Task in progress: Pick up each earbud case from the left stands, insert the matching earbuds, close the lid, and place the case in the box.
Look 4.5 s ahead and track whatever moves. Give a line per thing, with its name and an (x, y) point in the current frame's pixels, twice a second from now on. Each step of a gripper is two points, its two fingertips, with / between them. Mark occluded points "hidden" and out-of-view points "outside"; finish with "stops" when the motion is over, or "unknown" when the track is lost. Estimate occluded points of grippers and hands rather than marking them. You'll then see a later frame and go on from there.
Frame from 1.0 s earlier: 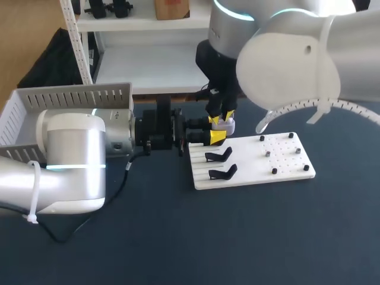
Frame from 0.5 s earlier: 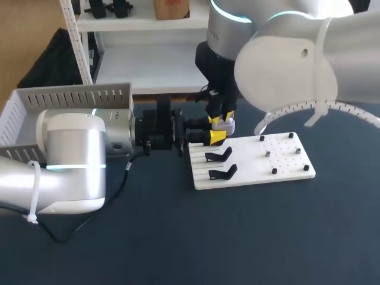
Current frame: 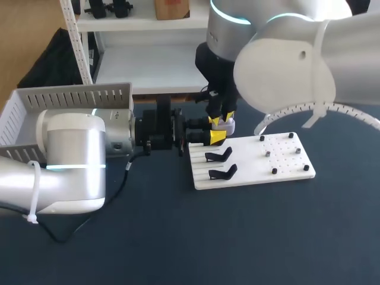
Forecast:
lavender earbud case: (224, 124) (224, 124) (224, 124) (224, 124) (224, 124) (224, 125) (224, 125) (224, 126) (200, 113) (153, 96)
robot's left gripper: (224, 126)/(225, 132) (224, 126)/(225, 133) (224, 126)/(225, 132) (224, 126)/(225, 132) (224, 126)/(225, 132) (224, 126)/(225, 132) (224, 126)/(225, 132) (224, 126)/(225, 132) (205, 111)/(206, 119) (156, 93)/(158, 101)
robot's right gripper: (218, 122)/(224, 119) (217, 124)/(223, 121) (213, 125)/(224, 121) (211, 123)/(224, 118) (212, 112)/(226, 106) (219, 105)/(234, 100) (222, 111)/(236, 107) (225, 111)/(241, 108) (245, 120)/(269, 119) (245, 136)/(285, 137)

